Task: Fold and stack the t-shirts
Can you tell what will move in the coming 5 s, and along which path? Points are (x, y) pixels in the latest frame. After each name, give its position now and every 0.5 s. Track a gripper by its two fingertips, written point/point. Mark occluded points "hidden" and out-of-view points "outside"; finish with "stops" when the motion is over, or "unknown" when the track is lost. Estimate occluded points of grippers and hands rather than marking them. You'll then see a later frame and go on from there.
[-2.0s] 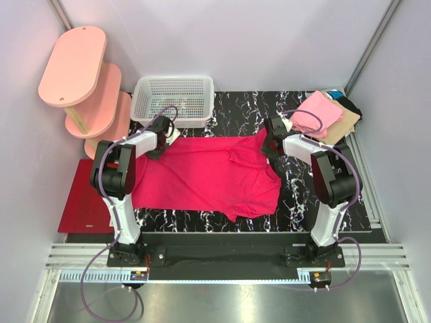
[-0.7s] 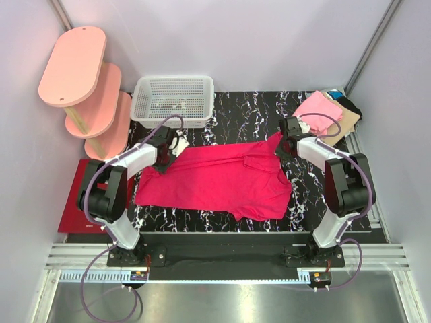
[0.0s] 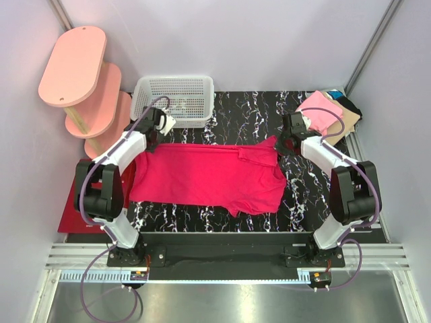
crimson t-shirt: (209, 176) (213, 176) (213, 176) (213, 176) (213, 176) (213, 177) (214, 179) (214, 180) (214, 181) (212, 182) (211, 185)
robot's left gripper: (146, 147)/(146, 147) (139, 154)/(148, 161) (127, 140)/(138, 147) (151, 173)/(159, 180) (150, 181)/(156, 188) (154, 193)/(156, 197) (155, 209)/(156, 211) (155, 187)/(156, 188) (150, 191)/(154, 194) (145, 196)/(148, 200) (145, 201)/(148, 206)
robot's right gripper: (278, 150)/(278, 150) (275, 148)/(279, 150) (273, 139)/(288, 147) (256, 183)/(269, 188) (253, 199)/(266, 204) (257, 217)/(270, 219) (257, 209)/(272, 212) (244, 189)/(259, 192) (246, 189)/(262, 193) (252, 203)/(268, 206) (257, 216)/(273, 219)

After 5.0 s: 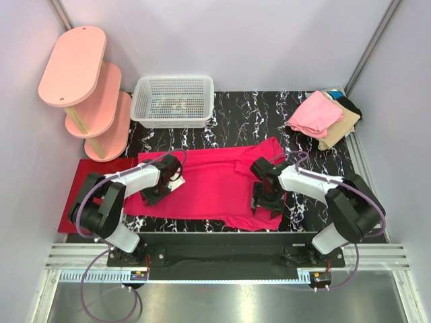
robot's left gripper: (145, 200)/(148, 205) (154, 208)/(157, 213) (145, 184)/(149, 187) (145, 172)/(149, 174) (142, 171)/(145, 174) (142, 174)/(142, 174) (141, 172)/(141, 172) (138, 165)/(138, 165) (136, 157)/(136, 157) (133, 147)/(133, 147) (133, 150)/(133, 150)
robot's right gripper: (255, 214)/(271, 217) (267, 223)/(286, 226) (263, 167)/(280, 173) (261, 164)/(277, 171) (259, 164)/(275, 171) (262, 168)/(277, 175) (269, 169)/(272, 171) (271, 165)/(271, 165) (270, 154)/(270, 154) (271, 155)/(271, 155) (268, 164)/(268, 164)

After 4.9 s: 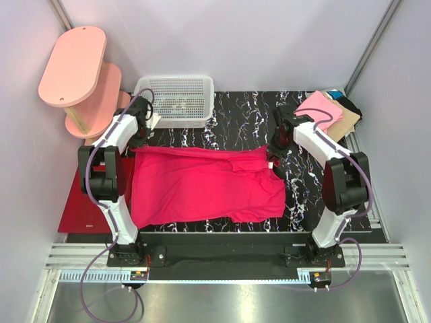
crimson t-shirt: (206, 186) (206, 186) (206, 186) (203, 184) (204, 184) (204, 184) (204, 184) (204, 182) (202, 177) (220, 184) (231, 188)
robot's left gripper: (133, 148)/(133, 148) (133, 152)/(133, 152) (132, 152)/(132, 152) (131, 151)/(131, 151) (131, 151)/(131, 151) (131, 151)/(131, 151) (131, 152)/(131, 152) (127, 144)/(127, 144) (115, 141)/(115, 141) (98, 128)/(98, 128) (119, 154)/(119, 154)
robot's right gripper: (269, 160)/(269, 160) (266, 168)/(269, 170) (267, 166)/(267, 166) (266, 150)/(266, 150) (264, 162)/(270, 165) (263, 163)/(268, 166) (264, 164)/(264, 164) (268, 146)/(268, 146) (286, 135)/(286, 135) (347, 144)/(347, 144) (337, 121)/(337, 121)

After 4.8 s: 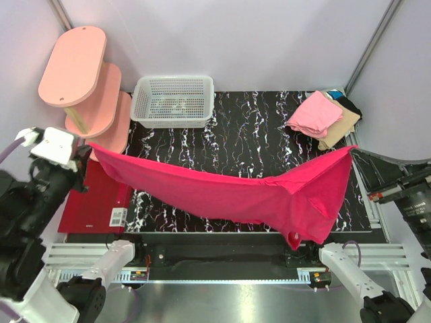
crimson t-shirt: (236, 192) (224, 182) (212, 173) (210, 172) (209, 177) (209, 182) (209, 183) (209, 184) (209, 184) (209, 184) (209, 169)
robot's left gripper: (92, 143)/(92, 143) (131, 152)/(131, 152) (137, 130)/(137, 130) (137, 125)/(137, 125) (134, 147)/(134, 147) (134, 155)/(134, 155) (139, 168)/(139, 168) (138, 178)/(140, 179) (138, 138)/(154, 147) (149, 162)/(159, 169) (149, 149)/(158, 156)
robot's right gripper: (354, 144)/(354, 144) (295, 105)/(295, 105) (284, 109)/(284, 109) (278, 111)/(278, 111) (276, 133)/(276, 133) (277, 154)/(277, 154) (282, 165)/(282, 165) (275, 176)/(286, 183) (267, 142)/(276, 149) (262, 155)/(270, 161) (262, 141)/(268, 145)

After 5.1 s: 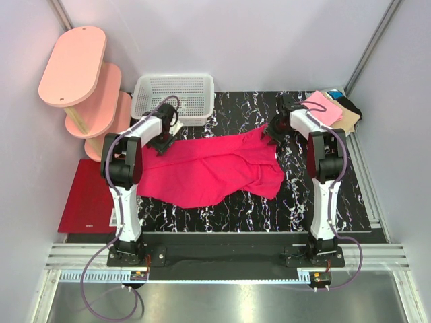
crimson t-shirt: (209, 168) (210, 167) (211, 166) (211, 165) (211, 165) (211, 165) (217, 174) (216, 170) stops
robot's left gripper: (149, 148)/(157, 155) (143, 146)/(153, 154) (140, 175)/(150, 185) (145, 187)/(153, 197) (141, 187)/(150, 196) (147, 190)/(147, 190) (143, 191)/(143, 191) (139, 169)/(145, 174) (143, 165)/(159, 182) (146, 185)/(160, 200) (158, 183)/(160, 186)
robot's right gripper: (263, 140)/(268, 144) (265, 136)/(275, 144) (266, 171)/(279, 177) (271, 194)/(283, 199) (274, 197)/(274, 197) (276, 194)/(276, 194) (276, 201)/(276, 201) (270, 178)/(270, 178) stops

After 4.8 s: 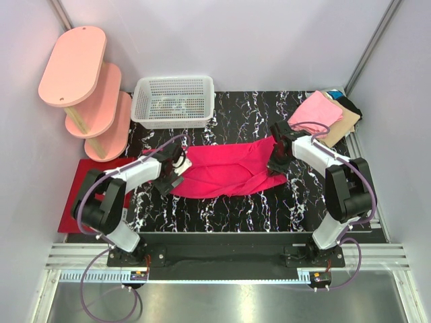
crimson t-shirt: (217, 169) (216, 170) (215, 172) (215, 175) (215, 180) (215, 180) (216, 178) (217, 181) (218, 185) stops
robot's left gripper: (152, 180)/(162, 192) (159, 183)/(160, 184) (151, 185)/(152, 187) (141, 204)/(144, 207) (141, 210)/(147, 219) (145, 196)/(151, 204) (145, 196)/(147, 198) (144, 196)/(144, 196) (140, 204)/(140, 204) (139, 204)/(139, 205) (131, 181)/(140, 190)
robot's right gripper: (271, 175)/(271, 175) (270, 176)/(270, 176) (270, 180)/(270, 180) (274, 199)/(274, 199) (274, 201)/(274, 201) (273, 201)/(273, 201) (273, 200)/(273, 200) (275, 202)/(275, 202) (279, 210)/(279, 210) (277, 204)/(277, 204) (275, 178)/(281, 182)

